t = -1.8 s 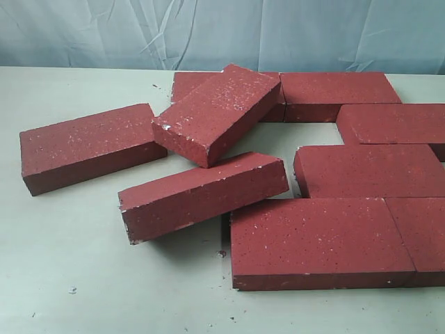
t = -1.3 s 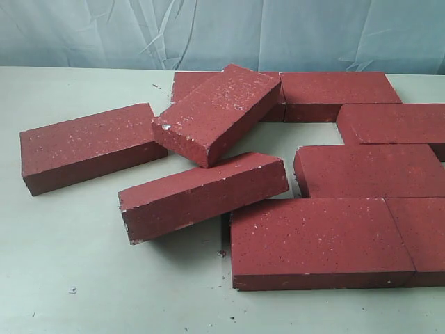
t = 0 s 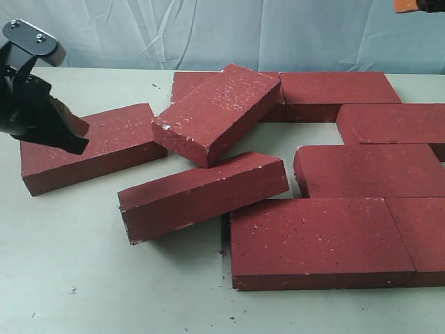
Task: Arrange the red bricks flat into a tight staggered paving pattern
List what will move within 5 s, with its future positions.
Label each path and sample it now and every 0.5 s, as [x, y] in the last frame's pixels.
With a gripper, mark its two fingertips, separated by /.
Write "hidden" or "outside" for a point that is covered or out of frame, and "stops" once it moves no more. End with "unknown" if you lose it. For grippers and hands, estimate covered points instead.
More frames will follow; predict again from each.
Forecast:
white-speckled red brick: [217, 115] [217, 115] [217, 115] [215, 112] [214, 110] [225, 122] [234, 130] [234, 130] [234, 130] [232, 129] [229, 127]
red brick with chipped edges: [203, 197] [203, 197] [203, 197] [202, 197] [201, 198] [201, 198] [201, 198] [201, 198] [201, 198] [195, 200] [188, 202]
robot's left gripper: [85, 129]/[85, 130] [122, 140]/[122, 140] [162, 153]/[163, 153] [167, 153]/[167, 153] [167, 142]/[167, 143] [166, 117]/[167, 117] [159, 116]/[159, 116] [132, 135]/[132, 135] [79, 220]/[80, 220] [105, 226]/[105, 226] [109, 229]/[110, 229]
robot's right gripper: [394, 6]/[394, 6] [308, 32]/[308, 32] [293, 69]/[293, 69] [272, 78]/[272, 78] [274, 73]/[274, 73] [311, 81]/[311, 81] [318, 104]/[318, 104] [315, 131]/[315, 131] [290, 163]/[290, 163] [280, 167]/[280, 167] [260, 170]/[260, 170]

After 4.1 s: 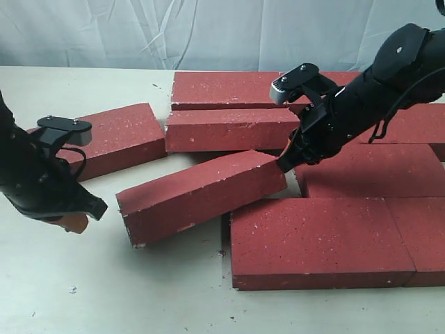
white-speckled red brick: [234, 130] [231, 129] [229, 128] [229, 133] [229, 138] [229, 138] [229, 138] [230, 138] stops
red brick with chipped edges: [201, 198] [194, 200] [181, 203] [147, 206] [112, 209] stops
robot's left gripper: [81, 228]/[81, 228] [111, 222]/[112, 222] [95, 229]/[95, 229] [17, 191]/[18, 191] outside [91, 114]/[92, 114] [149, 118]/[149, 119] [170, 125]/[170, 125] [168, 120]/[168, 120] [178, 122]/[178, 123] [176, 120]/[176, 121]
robot's right gripper: [283, 163]/[283, 163] [278, 169]/[278, 169] [251, 171]/[251, 171] [202, 193]/[202, 193] [205, 191]/[205, 191] [260, 138]/[260, 138] [258, 167]/[258, 167] [267, 162]/[267, 162] [267, 154]/[267, 154] [263, 149]/[263, 149] [275, 167]/[275, 167]

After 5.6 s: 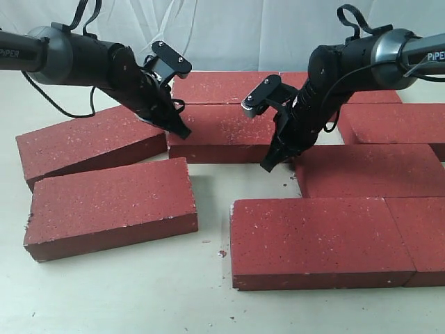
white-speckled red brick: [233, 134] [234, 134] [250, 134] [250, 134] [250, 134] [265, 134] [268, 134] [268, 134] [268, 134] [274, 134] [281, 134]
robot's left gripper: [175, 121]/[175, 121] [177, 120]/[177, 120] [191, 121]/[191, 121] [173, 120]/[173, 120] [182, 124]/[183, 124] [201, 124]/[201, 124] [150, 108]/[150, 108] [61, 107]/[61, 107] [71, 103]/[72, 103] stops
robot's right gripper: [280, 159]/[280, 159] [284, 155]/[284, 155] [285, 153]/[285, 153] [289, 144]/[289, 144] [288, 143]/[288, 143] [286, 141]/[286, 141] [246, 120]/[246, 120] [174, 115]/[174, 115] [183, 133]/[183, 133] [200, 131]/[200, 131] [213, 131]/[213, 131]

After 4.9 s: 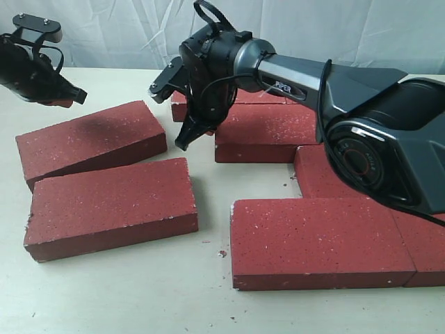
white-speckled red brick: [280, 134] [289, 134] stops
red brick with chipped edges: [112, 209] [112, 209] [112, 209] [112, 209] [112, 209] [112, 209] [112, 209] [112, 209] [113, 208] [117, 207] [132, 202]
robot's left gripper: [72, 102]/[72, 102] [71, 101]/[72, 101] [71, 101]/[72, 101] [72, 101]/[73, 101] [69, 94]/[69, 94] [38, 151]/[38, 151] [34, 109]/[35, 109] outside [7, 233]/[7, 233] [29, 238]/[29, 238] [49, 223]/[49, 223]
robot's right gripper: [211, 132]/[211, 132] [223, 131]/[223, 131] [225, 132]/[225, 132] [213, 121]/[213, 121] [179, 105]/[179, 105] [220, 139]/[220, 139] [212, 161]/[212, 161] [211, 161]/[211, 161] [210, 183]/[210, 183] [201, 197]/[201, 197] [221, 195]/[221, 195]

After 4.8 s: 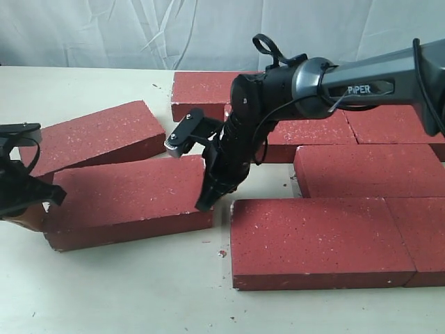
red brick with chipped edges: [129, 202] [135, 200] [135, 200] [144, 198] [152, 190] [153, 187] [155, 185] [158, 182] [164, 184] [169, 185] [180, 184]
red brick: [91, 146] [91, 146] [91, 146] [92, 145] [94, 141] [96, 139] stops
robot's left gripper: [45, 228]/[45, 228] [50, 218]/[50, 218] [40, 222]/[41, 222] [53, 227]/[53, 227] [78, 207]/[78, 207] [67, 212]/[67, 212] [83, 194]/[83, 194] [83, 194]/[83, 194] [84, 200]/[85, 200] [90, 196]/[90, 196] [102, 204]/[102, 204]
robot's right gripper: [211, 197]/[211, 197] [223, 182]/[223, 182] [240, 170]/[240, 170] [235, 178]/[235, 178] [229, 171]/[229, 171] [251, 163]/[251, 163] [193, 204]/[193, 204] [218, 215]/[218, 215] [225, 208]/[225, 208] [245, 173]/[245, 173] [291, 127]/[291, 127]

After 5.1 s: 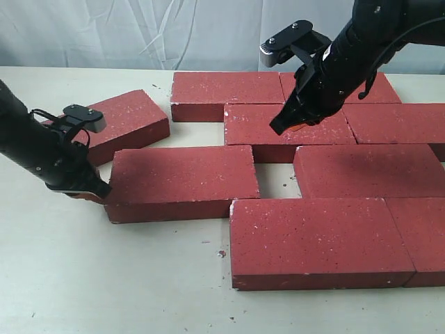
red brick with chipped edges: [183, 184] [206, 182] [226, 182] stops
robot's left gripper: [106, 201]/[107, 201] [130, 196]/[131, 196] [151, 198]/[151, 198] [160, 198]/[160, 199] [155, 194]/[155, 194] [125, 204]/[125, 204] [98, 190]/[98, 190] outside outside outside outside
robot's right gripper: [290, 126]/[290, 126] [288, 125]/[288, 125] [287, 123]/[287, 123] [285, 122]/[285, 122] [278, 118]/[278, 118] [272, 119]/[272, 119] [249, 128]/[249, 128] [209, 48]/[209, 48] [175, 82]/[175, 82] [172, 99]/[172, 99] [175, 106]/[175, 106]

